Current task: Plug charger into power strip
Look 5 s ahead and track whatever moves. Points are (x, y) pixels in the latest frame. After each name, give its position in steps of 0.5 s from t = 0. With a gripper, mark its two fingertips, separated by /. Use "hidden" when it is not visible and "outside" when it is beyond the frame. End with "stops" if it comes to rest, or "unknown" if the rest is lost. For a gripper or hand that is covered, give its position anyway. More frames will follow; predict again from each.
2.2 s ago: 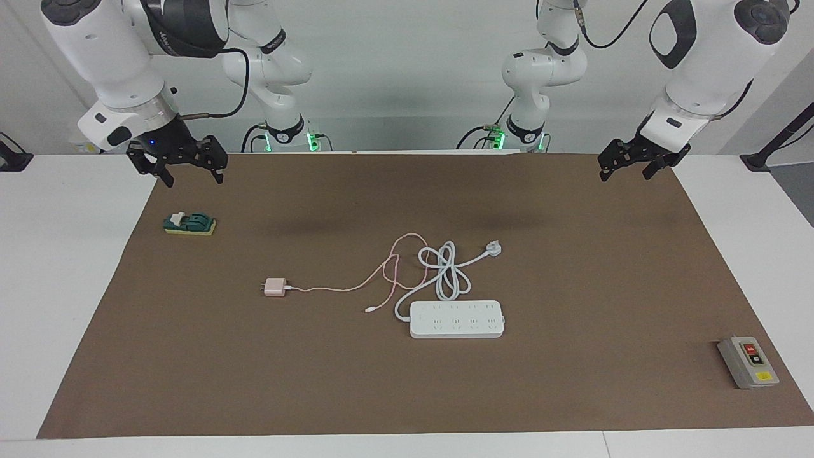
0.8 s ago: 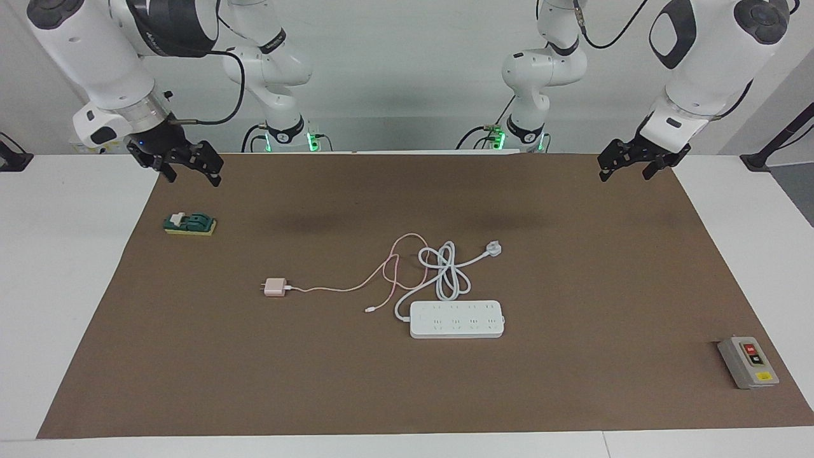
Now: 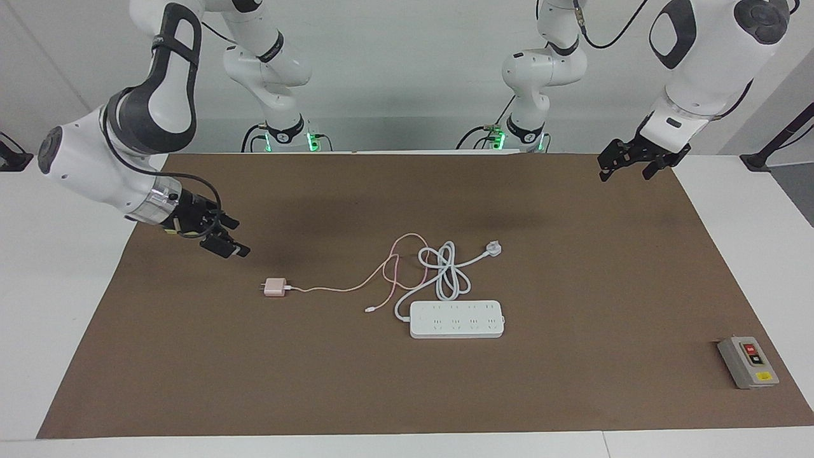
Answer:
pink charger: (275, 288) (275, 288) (275, 288) (275, 287) (276, 285) (292, 285) (326, 276) (381, 262) (440, 252) (452, 251) (452, 251)
robot's left gripper: (605, 178)/(645, 176) (609, 177)/(648, 175) (605, 180)/(646, 178) (595, 207)/(618, 219) (567, 227)/(575, 244) (551, 234)/(548, 249) (535, 233)/(531, 249) (508, 224)/(505, 247) (506, 231)/(503, 256) (520, 248)/(519, 271) (494, 260)/(493, 286)
robot's right gripper: (245, 239)/(251, 267) (262, 262)/(263, 292) (268, 266)/(269, 297) (272, 273)/(272, 302) (276, 280)/(277, 296) (289, 281)/(290, 297) (337, 268)/(339, 285) (410, 254)/(413, 271) (446, 246)/(449, 263) stops

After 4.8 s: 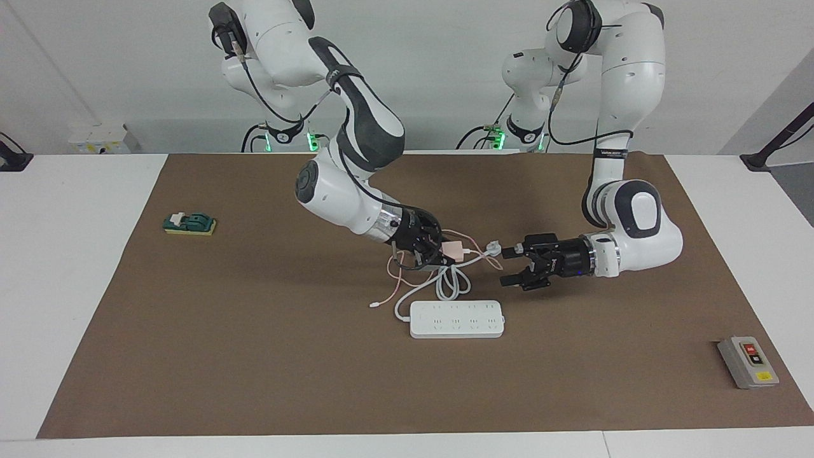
pink charger: (452, 251) (452, 251) (452, 252) (452, 253) (452, 253) (452, 253) (452, 252) (452, 252) (461, 252) (499, 263) (529, 272)
robot's left gripper: (506, 256)/(503, 281) (486, 260)/(485, 285) (463, 259)/(463, 278) (462, 248)/(461, 268) (461, 240)/(460, 262) (458, 240)/(457, 260) (455, 244)/(454, 258) (454, 249)/(454, 256) (462, 246)/(463, 253) (504, 257)/(509, 266) (547, 271)/(555, 280)
robot's right gripper: (448, 245)/(451, 262) (447, 246)/(451, 263) (446, 247)/(449, 264) (447, 247)/(450, 264) (447, 247)/(450, 264) (447, 247)/(450, 264) (447, 247)/(450, 264) (448, 247)/(450, 264) (445, 236)/(448, 271) (420, 245)/(420, 282) (372, 243)/(371, 279)

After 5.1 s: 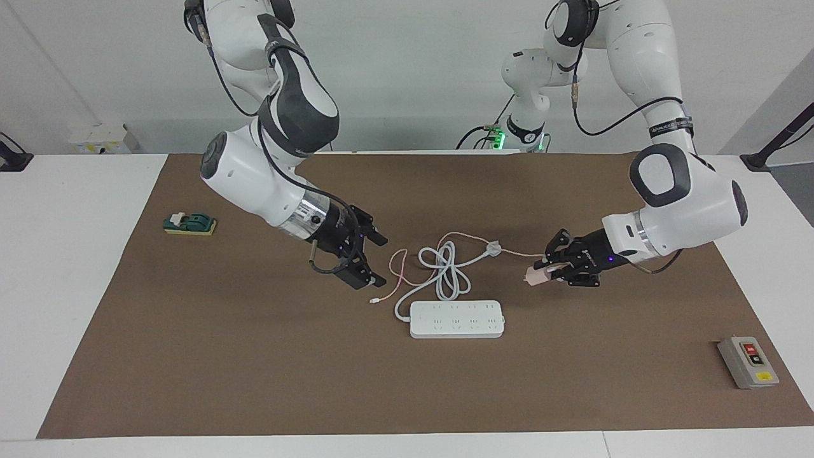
pink charger: (538, 275) (535, 296) (518, 299) (512, 300) (504, 301) (497, 300) stops
robot's left gripper: (552, 276)/(559, 286) (536, 294)/(543, 304) (519, 293)/(524, 303) (518, 296)/(522, 306) (507, 297)/(511, 307) (501, 294)/(504, 305) stops
robot's right gripper: (355, 244)/(355, 280) (311, 242)/(321, 272) (245, 237)/(274, 253) (210, 220)/(253, 223) (190, 182)/(238, 179) (193, 164)/(239, 162) (190, 164)/(235, 163) (187, 164)/(233, 164) (185, 169)/(231, 168) stops

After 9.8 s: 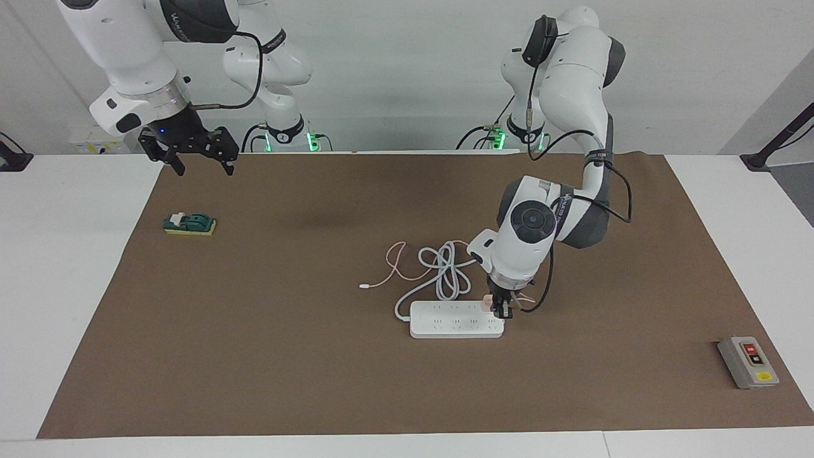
robot's left gripper: (493, 299)/(495, 309) (493, 299)/(495, 310) (489, 285)/(496, 320) (532, 238)/(558, 272) (584, 191)/(629, 211) (624, 169)/(668, 173) (631, 163)/(671, 159) (630, 163)/(671, 158) (621, 164)/(662, 161) stops

